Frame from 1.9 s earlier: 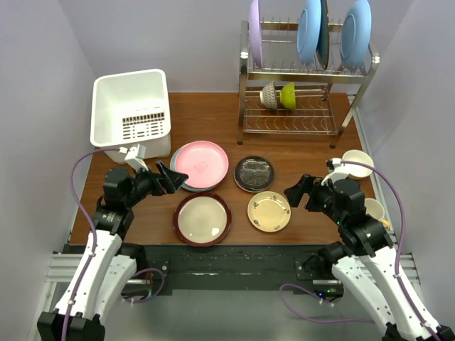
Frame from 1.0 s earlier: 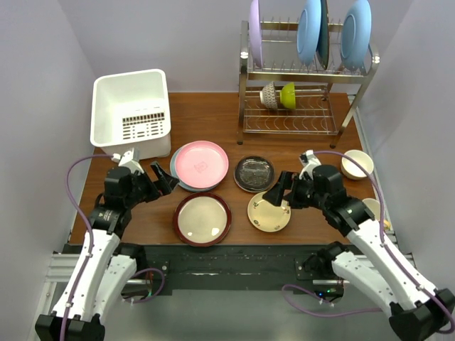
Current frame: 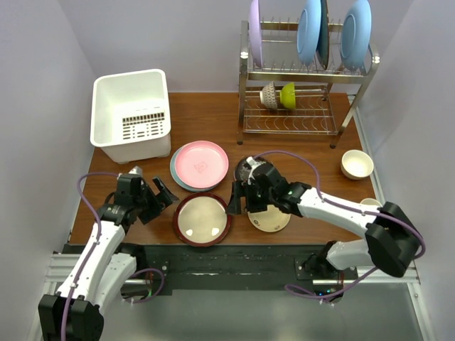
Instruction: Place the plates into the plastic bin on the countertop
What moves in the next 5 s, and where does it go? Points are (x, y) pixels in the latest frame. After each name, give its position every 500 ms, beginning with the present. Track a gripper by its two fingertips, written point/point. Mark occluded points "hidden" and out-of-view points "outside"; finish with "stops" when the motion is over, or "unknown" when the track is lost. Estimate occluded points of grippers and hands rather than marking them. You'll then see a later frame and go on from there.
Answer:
cream plate with dark red rim: (202, 220) (202, 220) (202, 220) (201, 220) (199, 220) (197, 220) (202, 225) (208, 229) (212, 222) (213, 219) (213, 215)
robot's left gripper: (160, 213)/(178, 199) (162, 220)/(178, 206) (164, 226)/(180, 211) (168, 226)/(184, 211) (173, 225)/(188, 211) (172, 226)/(187, 212) (171, 227)/(186, 213) (170, 226)/(186, 213) (176, 222)/(190, 211) (177, 221)/(191, 212) (182, 226)/(194, 218)
robot's right gripper: (227, 211)/(244, 209) (220, 220)/(234, 218) (222, 221)/(235, 220) (220, 221)/(230, 220) (222, 220)/(223, 220) (222, 219)/(223, 219) (227, 220)/(228, 220) (234, 222)/(235, 222) (237, 218)/(238, 218) (238, 214)/(239, 214) (238, 211)/(238, 211)

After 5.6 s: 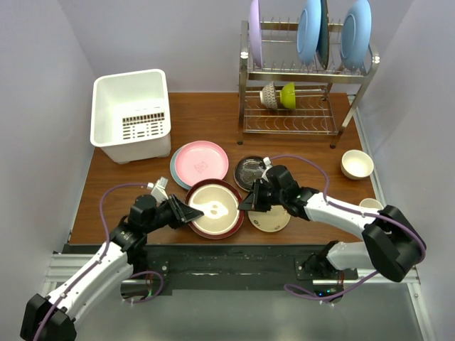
cream plate with dark red rim: (215, 209) (214, 212) (212, 215) (210, 211) (212, 197) (216, 177) (211, 149) (196, 111) (173, 85) (149, 83) (139, 97)
robot's left gripper: (200, 215)/(202, 214) (200, 215)/(203, 214) (197, 221)/(200, 219) (194, 218)/(197, 216) (196, 202)/(200, 200) (201, 183)/(205, 181) (196, 154)/(199, 152) (187, 116)/(190, 114) (161, 90)/(164, 87) (137, 90)/(140, 87) (125, 107)/(128, 103)
robot's right gripper: (238, 208)/(239, 208) (240, 207)/(241, 208) (229, 204)/(246, 205) (233, 202)/(249, 202) (239, 205)/(255, 205) (239, 206)/(256, 206) (240, 207)/(256, 207) (239, 208)/(256, 208) (240, 210)/(257, 210) (241, 214)/(259, 214) (242, 218)/(260, 218)

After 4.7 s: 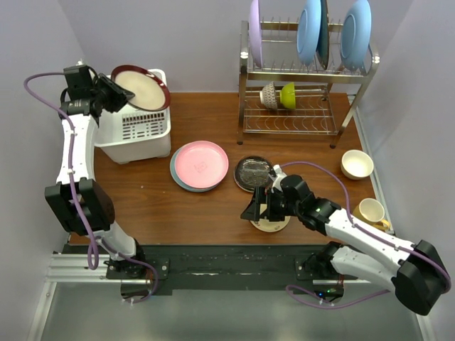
cream plate with dark red rim: (141, 88) (136, 105) (137, 115) (140, 121) (141, 121) (141, 123) stops
robot's left gripper: (130, 97)/(132, 93) (124, 118)/(127, 114) (130, 125)/(133, 121) (133, 127)/(136, 124) (131, 127)/(137, 119) (125, 130)/(137, 115) (121, 132)/(137, 117) (115, 132)/(132, 118) (113, 115)/(130, 100) (123, 109)/(140, 95) (139, 111)/(158, 103)
robot's right gripper: (241, 216)/(259, 216) (242, 218)/(260, 218) (242, 219)/(260, 219) (242, 219)/(260, 220) (241, 220)/(259, 220) (240, 220)/(258, 220) (239, 220)/(257, 220) (239, 221)/(257, 221) (238, 218)/(255, 218) (234, 212)/(252, 211) (226, 198)/(245, 198)

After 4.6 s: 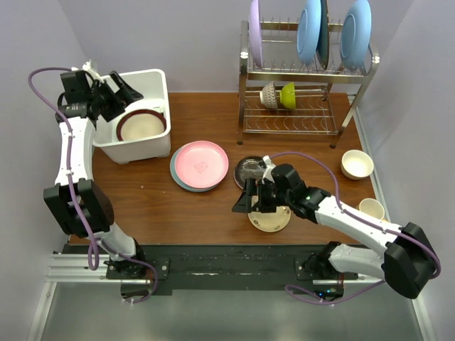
pink plate: (201, 164) (201, 164) (201, 164) (201, 164) (201, 164) (201, 164) (199, 167) (197, 171) (203, 171) (209, 171) (211, 176)
robot's left gripper: (125, 109)/(142, 96) (141, 112)/(159, 105) (150, 137)/(170, 133) (168, 161)/(188, 160) (175, 173)/(196, 171) (176, 181)/(196, 179) (177, 183)/(197, 181) (176, 185)/(196, 183) (173, 184)/(193, 182) (172, 189)/(192, 186) (174, 192)/(193, 189)
robot's right gripper: (233, 209)/(251, 209) (225, 197)/(244, 197) (221, 189)/(240, 191) (219, 187)/(237, 191) (216, 183)/(232, 189) (215, 179)/(224, 183) (219, 180)/(221, 181) (221, 181)/(222, 181) (227, 180)/(228, 180) (236, 179)/(236, 179) (239, 182)/(239, 182)

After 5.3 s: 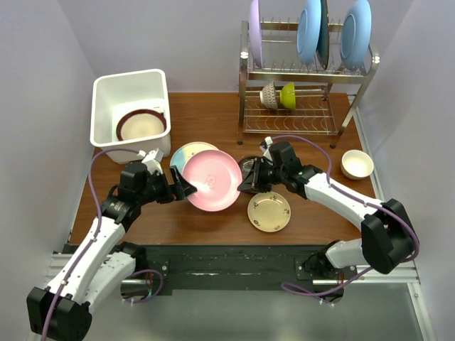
pink plate: (212, 180) (211, 183) (210, 185) (210, 187) (212, 176) (214, 157) (212, 133) (201, 113) (192, 106) (170, 100) (147, 94)
robot's left gripper: (179, 192)/(196, 189) (189, 190)/(193, 190) (190, 192)/(192, 192) (191, 193)/(193, 193) (192, 186)/(194, 185) (193, 165)/(195, 165) (195, 141)/(198, 141) (183, 123)/(185, 122) (172, 117)/(175, 116) (151, 113)/(153, 111) (132, 111)/(134, 109)
robot's right gripper: (239, 188)/(240, 188) (238, 189)/(238, 190) (233, 191)/(242, 194) (231, 187)/(247, 191) (237, 194)/(253, 197) (241, 203)/(257, 206) (243, 208)/(259, 210) (245, 213)/(261, 215) (247, 216)/(262, 218) stops

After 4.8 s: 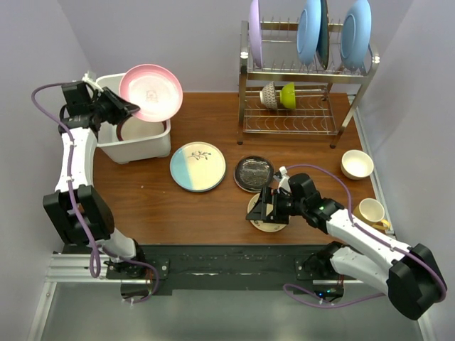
pink plate: (151, 93) (137, 95) (129, 99) (131, 107) (134, 109) (139, 117) (141, 120) (141, 123) stops
robot's left gripper: (136, 109)/(138, 107) (124, 112)/(126, 110) (116, 115)/(117, 113) (118, 121)/(119, 119) (123, 121)/(125, 119) (127, 128)/(131, 124) (126, 130)/(135, 119) (113, 117)/(125, 104) (117, 114)/(129, 101) (140, 130)/(155, 120) (159, 163)/(173, 155)
robot's right gripper: (247, 217)/(263, 220) (247, 217)/(263, 220) (247, 219)/(263, 222) (247, 220)/(264, 223) (247, 221)/(264, 224) (247, 221)/(264, 224) (247, 221)/(263, 224) (247, 222)/(264, 225) (246, 220)/(263, 223) (240, 209)/(257, 212) (238, 205)/(254, 208)

